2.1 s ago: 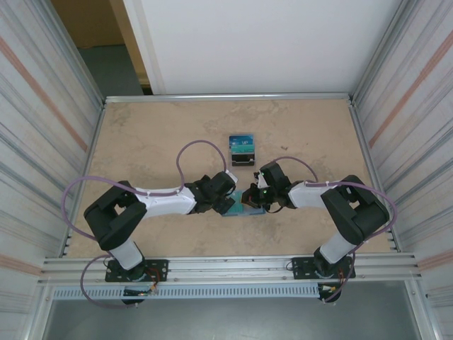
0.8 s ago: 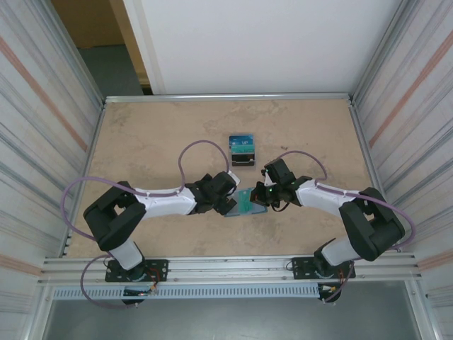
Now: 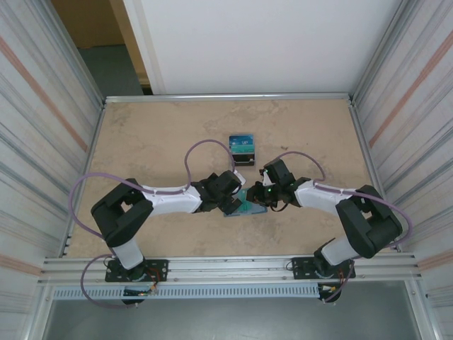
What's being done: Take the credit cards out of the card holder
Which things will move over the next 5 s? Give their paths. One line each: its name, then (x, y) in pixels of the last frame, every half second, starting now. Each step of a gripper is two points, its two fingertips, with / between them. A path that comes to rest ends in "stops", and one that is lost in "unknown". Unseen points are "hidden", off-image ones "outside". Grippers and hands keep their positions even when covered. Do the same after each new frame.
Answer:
green credit card: (243, 200) (245, 199) (254, 193) (245, 182) (238, 181) (235, 182) (232, 176) (224, 162) (224, 156) (228, 158) (234, 166)
robot's left gripper: (220, 182)/(236, 200) (220, 182)/(236, 200) (215, 178)/(232, 196) (203, 153)/(222, 166) (221, 155)/(227, 175) (232, 179)/(232, 186) (232, 180)/(232, 181) (220, 162)/(221, 163) (226, 158)/(226, 159) (217, 154)/(224, 160) (218, 138)/(225, 154)
robot's right gripper: (246, 198)/(249, 199) (248, 197)/(248, 197) (258, 192)/(258, 192) (249, 180)/(249, 180) (239, 177)/(239, 177) (239, 179)/(239, 179) (243, 175)/(251, 164) (243, 161)/(252, 158) (233, 161)/(236, 157) (235, 160)/(235, 160) (244, 170)/(244, 170)

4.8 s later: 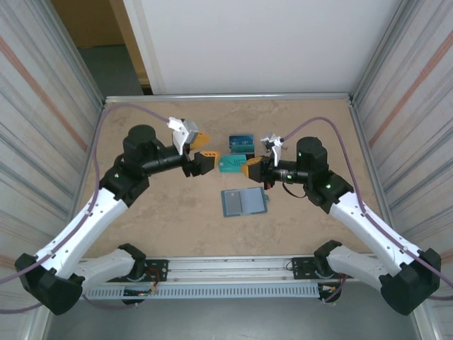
green credit card: (232, 164) (236, 170) (238, 168) (241, 151) (243, 143) (243, 146) stops
robot's left gripper: (210, 139)/(219, 154) (228, 155)/(231, 169) (233, 166)/(233, 167) (235, 140)/(235, 141) (243, 137)/(243, 137) (244, 142)/(244, 143) (243, 144)/(243, 145) (243, 142)/(244, 146) (222, 127)/(231, 147) (164, 150)/(189, 156) (156, 161)/(182, 161)
robot's right gripper: (241, 166)/(241, 166) (244, 173)/(244, 172) (245, 174)/(251, 166) (263, 163)/(284, 153) (279, 156)/(304, 154) (281, 155)/(306, 156) (282, 154)/(308, 156) (282, 157)/(308, 159) (271, 169)/(290, 169) (238, 197)/(249, 193) (226, 206)/(235, 203)

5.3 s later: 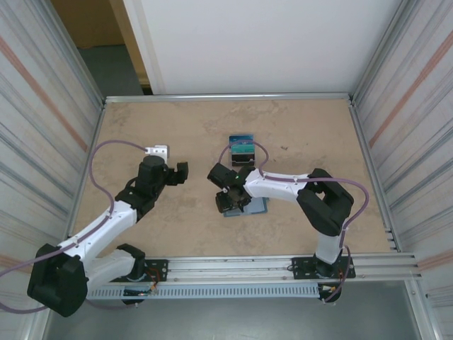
robot's left gripper: (157, 162)/(182, 162) (157, 162)/(183, 163) (157, 162)/(182, 163) (170, 158)/(196, 163) (187, 164)/(211, 174) (197, 171)/(219, 183) (208, 181)/(227, 197) (212, 182)/(230, 198) stops
robot's right gripper: (223, 206)/(235, 202) (227, 207)/(236, 204) (231, 205)/(233, 204) (238, 199)/(242, 198) (252, 198)/(258, 197) (268, 194)/(273, 194) (257, 185)/(260, 186) (246, 192)/(248, 193) (243, 194)/(246, 195) stops

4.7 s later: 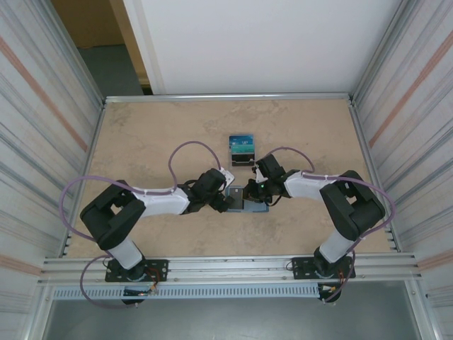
black credit card: (236, 199) (235, 199) (235, 199) (234, 198) (234, 198) (238, 199) (240, 200) (241, 199) (243, 198) (243, 198) (248, 195)
robot's left gripper: (213, 182)/(230, 198) (212, 181)/(230, 197) (212, 181)/(230, 197) (211, 182)/(229, 198) (210, 183)/(228, 199) (211, 183)/(229, 199) (211, 182)/(228, 199) (218, 174)/(235, 192) stops

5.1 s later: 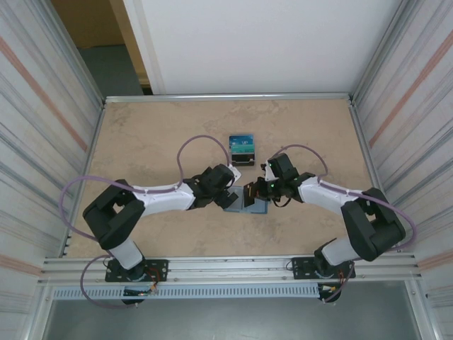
black credit card: (250, 194) (248, 183) (244, 175) (239, 181) (237, 181) (231, 169) (226, 158) (226, 155) (230, 162) (232, 168) (236, 166)
robot's left gripper: (216, 175)/(233, 193) (205, 163)/(227, 176) (214, 151)/(230, 170) (228, 163)/(230, 178) (235, 182)/(234, 182) (222, 166)/(223, 167) (222, 161)/(222, 162) (223, 158)/(223, 158) (209, 144)/(218, 158) (222, 151)/(227, 166) (231, 163)/(231, 163)
robot's right gripper: (250, 193)/(250, 193) (254, 183)/(254, 183) (245, 171)/(245, 171) (240, 181)/(240, 181) (240, 182)/(242, 177) (248, 171)/(258, 163) (238, 157)/(243, 153) (230, 158)/(230, 158) (234, 166)/(234, 166) (236, 172)/(236, 172) (238, 172)/(245, 165)

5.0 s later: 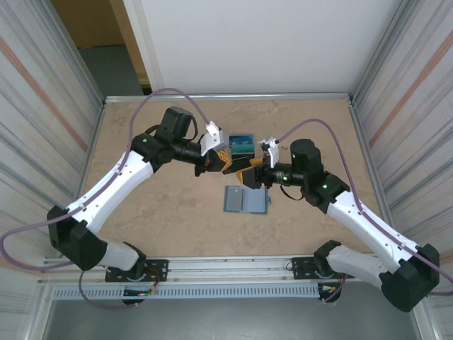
black credit card: (236, 166) (243, 150) (244, 150) (244, 153) (243, 156) (239, 158) (236, 158) stops
robot's left gripper: (231, 163)/(231, 163) (240, 146)/(240, 146) (243, 147)/(243, 148) (242, 152)/(242, 152) (242, 152)/(242, 152) (236, 158)/(236, 158) (233, 155)/(234, 160) (220, 141)/(226, 152) (166, 140)/(192, 149) (159, 143)/(186, 149) (159, 143)/(186, 149)
robot's right gripper: (237, 172)/(245, 165) (260, 161)/(282, 158) (278, 158)/(301, 161) (277, 159)/(300, 163) (275, 160)/(299, 164) (267, 166)/(286, 169) (254, 174)/(270, 174) (243, 189)/(253, 187) (229, 196)/(238, 194) (227, 200)/(238, 198) (232, 200)/(235, 199)

